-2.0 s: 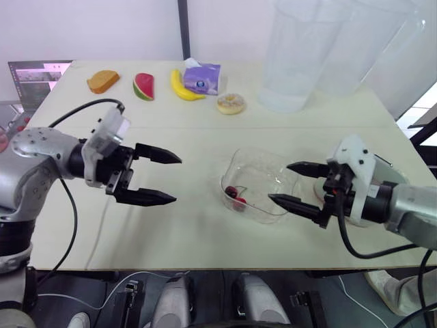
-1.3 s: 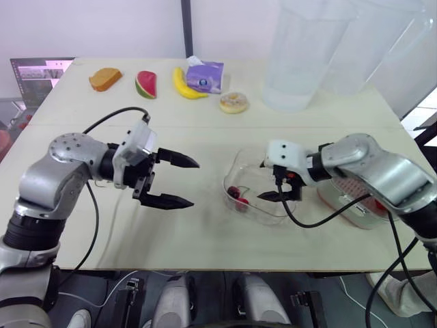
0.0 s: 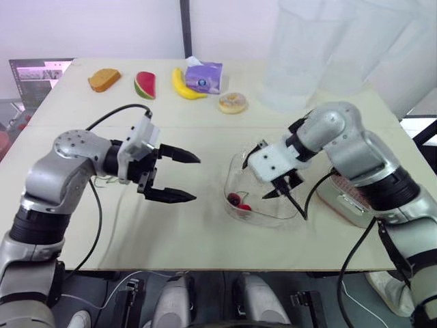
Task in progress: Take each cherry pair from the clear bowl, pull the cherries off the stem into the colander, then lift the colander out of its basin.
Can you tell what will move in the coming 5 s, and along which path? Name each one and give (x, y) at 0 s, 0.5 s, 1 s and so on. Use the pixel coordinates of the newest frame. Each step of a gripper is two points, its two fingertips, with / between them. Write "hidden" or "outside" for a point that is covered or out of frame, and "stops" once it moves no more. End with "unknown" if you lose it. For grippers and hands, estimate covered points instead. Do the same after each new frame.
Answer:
dark red cherry: (234, 200) (234, 200) (234, 200) (235, 201) (241, 193) (245, 176) (250, 160) (243, 167) (226, 176) (224, 175) (225, 171)
bright red cherry: (244, 210) (244, 210) (244, 210) (246, 210) (251, 204) (253, 190) (256, 176) (246, 173) (229, 166) (223, 192) (226, 181)
green forked cherry stem: (244, 195) (244, 195) (243, 195) (242, 196) hidden hidden (258, 158) (247, 152) (228, 154) (218, 163) (218, 158)
left gripper: (201, 161)/(197, 197) (201, 161)/(198, 196) (202, 161)/(199, 196) (203, 160)/(200, 195) (204, 158)/(202, 192) (206, 158)/(205, 192) (208, 158)/(207, 191) (219, 147)/(218, 175) (235, 141)/(232, 158) (242, 151)/(243, 154) (240, 137)/(240, 139)
right gripper: (242, 168)/(262, 198) (238, 169)/(249, 200) (235, 185)/(249, 210) (234, 193)/(246, 209) (238, 189)/(244, 199) (241, 173)/(245, 183) (245, 156)/(246, 167) (239, 161)/(240, 173) (224, 170)/(222, 175) (222, 170)/(220, 175) (223, 166)/(221, 171)

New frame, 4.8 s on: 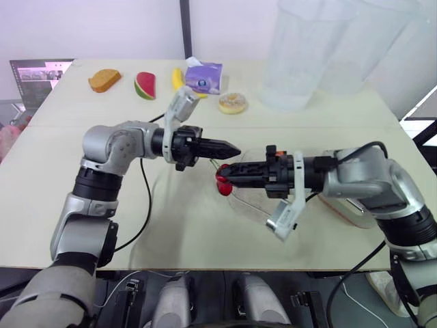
dark red cherry: (224, 174) (227, 167) (230, 148) (230, 151) (232, 154) (239, 150) (246, 147) (260, 122) (266, 163) (253, 174) (250, 175)
bright red cherry: (225, 187) (229, 171) (229, 152) (230, 155) (233, 156) (241, 155) (249, 153) (256, 141) (265, 180) (255, 187) (252, 187)
green forked cherry stem: (214, 163) (223, 150) (230, 128) (230, 133) (232, 137) (241, 134) (250, 130) (266, 114) (274, 161) (264, 175) (262, 177)
left gripper: (240, 151)/(241, 152) (238, 117)/(238, 118) (224, 115)/(224, 117) (234, 124)/(234, 126) (240, 129)/(240, 131) (232, 123)/(232, 125) (224, 117)/(224, 119) (219, 121)/(219, 122) (223, 156)/(223, 158) (222, 162)/(222, 164) (223, 158)/(223, 160)
right gripper: (222, 169)/(220, 174) (225, 162)/(223, 166) (227, 141)/(225, 145) (228, 145)/(225, 149) (229, 148)/(227, 153) (235, 144)/(235, 153) (241, 141)/(243, 154) (259, 114)/(252, 130) (264, 156)/(259, 168) (266, 167)/(256, 194) (266, 163)/(254, 190)

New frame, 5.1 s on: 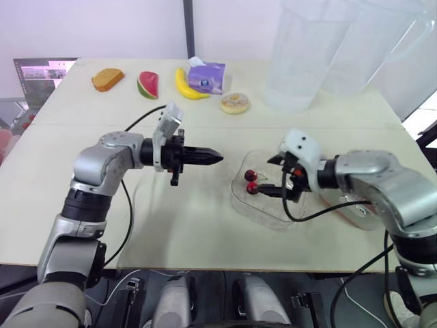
dark red cherry: (250, 175) (250, 175) (249, 174) (245, 172) (242, 170) (241, 173) (240, 172) (238, 169) (231, 165) (224, 163) (224, 163)
bright red cherry: (252, 187) (252, 187) (252, 186) (253, 182) (254, 178) (253, 180) (253, 178) (251, 175) (248, 169) (242, 167) (241, 169)
green forked cherry stem: (262, 177) (262, 177) (260, 174) (256, 168) (251, 162) (250, 163) (248, 162) (247, 159) (238, 152) (229, 148) (229, 149)
left gripper: (223, 157)/(223, 159) (224, 157)/(224, 159) (227, 155)/(227, 159) (234, 149)/(234, 160) (242, 143)/(241, 160) (257, 149)/(257, 165) (257, 159)/(257, 161) (258, 156)/(258, 159) (249, 149)/(249, 151) (242, 145)/(242, 147) (243, 145)/(243, 147)
right gripper: (266, 161)/(254, 188) (260, 171)/(248, 195) (256, 179)/(247, 193) (256, 176)/(251, 188) (255, 173)/(254, 182) (254, 176)/(255, 184) (253, 174)/(253, 182) (251, 171)/(253, 180) (253, 153)/(250, 179) (244, 154)/(233, 176) (237, 161)/(229, 177)

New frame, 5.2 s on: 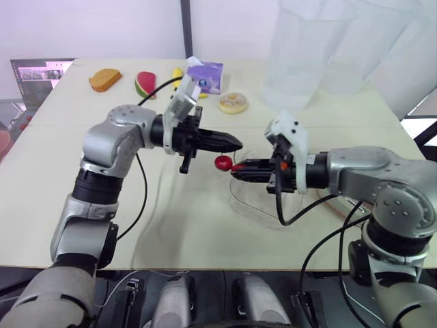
dark red cherry: (223, 163) (225, 160) (223, 160) (222, 160) (221, 161) (226, 161) (227, 159) (255, 184) (367, 181) (358, 183) (348, 185)
bright red cherry: (240, 171) (254, 171) (288, 174) (322, 178) (356, 181) hidden hidden (352, 177) (352, 177) hidden hidden
green forked cherry stem: (229, 149) (232, 148) (231, 148) (229, 148) (227, 148) (234, 149) (233, 148) (236, 148) (232, 154) (213, 155) (193, 156)
left gripper: (242, 145)/(242, 147) (240, 139)/(240, 141) (239, 139)/(239, 141) (238, 139)/(238, 141) (236, 139)/(236, 141) (243, 139)/(243, 141) (243, 139)/(243, 141) (240, 136)/(240, 138) (236, 144)/(236, 146) (216, 145)/(216, 147) (196, 146)/(196, 148)
right gripper: (236, 164)/(231, 174) (250, 166)/(246, 174) (277, 154)/(266, 166) (305, 142)/(286, 158) (333, 130)/(306, 150) (230, 147)/(212, 169) (229, 152)/(218, 161) (257, 180)/(248, 188) (368, 177)/(359, 182) (333, 174)/(320, 192) (297, 171)/(282, 202)

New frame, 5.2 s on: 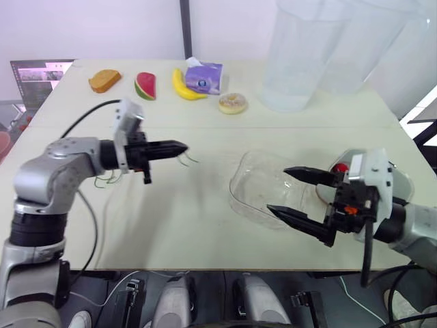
dark red cherry: (345, 185) (345, 185) (345, 185) (345, 185) (345, 185) (345, 186) (345, 186) (349, 188) (361, 179) (368, 176) (371, 174)
bright red cherry: hidden hidden hidden hidden (352, 177) (353, 179) (355, 183) (363, 186) (375, 177) (382, 175) (386, 174)
green forked cherry stem: (186, 156) (99, 162) (86, 167) hidden hidden hidden hidden hidden hidden hidden hidden
pale green colander: (367, 187) (367, 187) (367, 187) (367, 187) (367, 187) (366, 188) (365, 189) (366, 188) (374, 178) (379, 175) (382, 172)
red cherry: (340, 170) hidden hidden (340, 170) (340, 170) (341, 171) (342, 172) (342, 171) (350, 160) (356, 156) (360, 154)
red cherry: hidden hidden hidden hidden (365, 175) (366, 176) (367, 178) (368, 178) (376, 168) (383, 164) (388, 162)
left gripper: (188, 146)/(188, 148) (107, 143)/(112, 150) (115, 127)/(131, 147) (176, 149)/(181, 183) (182, 162)/(183, 198) (194, 166)/(192, 204) (206, 168)/(201, 209) (209, 171)/(204, 212) (211, 172)/(206, 212) stops
right gripper: (283, 170)/(266, 206) (294, 161)/(277, 194) (296, 162)/(279, 195) (337, 173)/(313, 197) (363, 187)/(334, 208) (362, 193)/(340, 209) (354, 197)/(342, 206) (352, 197)/(345, 204) (362, 187)/(354, 195) (368, 185)/(361, 193) (371, 185)/(364, 193)

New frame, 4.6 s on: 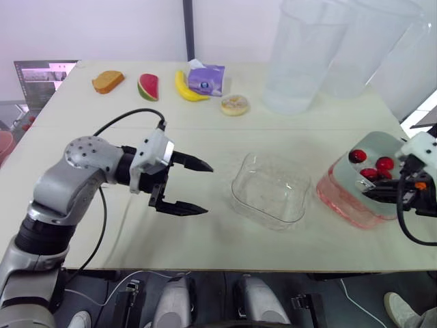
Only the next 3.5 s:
dark red cherry: (369, 176) (372, 174) (365, 159) (352, 144) (326, 142) (301, 140) (291, 140) (292, 140)
bright red cherry: (383, 175) (387, 173) (379, 158) (369, 143) hidden hidden hidden (301, 137)
pale green colander: (380, 174) (383, 172) (375, 155) (361, 137) (334, 135) (306, 132) (296, 131) (297, 132)
red cherry: (357, 156) (361, 154) (353, 138) (339, 122) (313, 123) (286, 124) (277, 125) (279, 126)
red cherry: (384, 164) (389, 162) (381, 146) (366, 130) (338, 129) (310, 128) (300, 127) (301, 128)
left gripper: (214, 171)/(208, 211) (214, 171)/(208, 211) (214, 169)/(209, 210) (213, 165)/(209, 205) (203, 154)/(206, 189) (193, 143)/(203, 173) (187, 147)/(196, 177) (184, 158)/(190, 191)
right gripper: (369, 185)/(362, 193) (371, 185)/(364, 193) (364, 169)/(357, 177) (351, 153)/(344, 160) (324, 148)/(317, 156) (297, 144)/(290, 151) (308, 143)/(295, 158) (338, 144)/(317, 170)

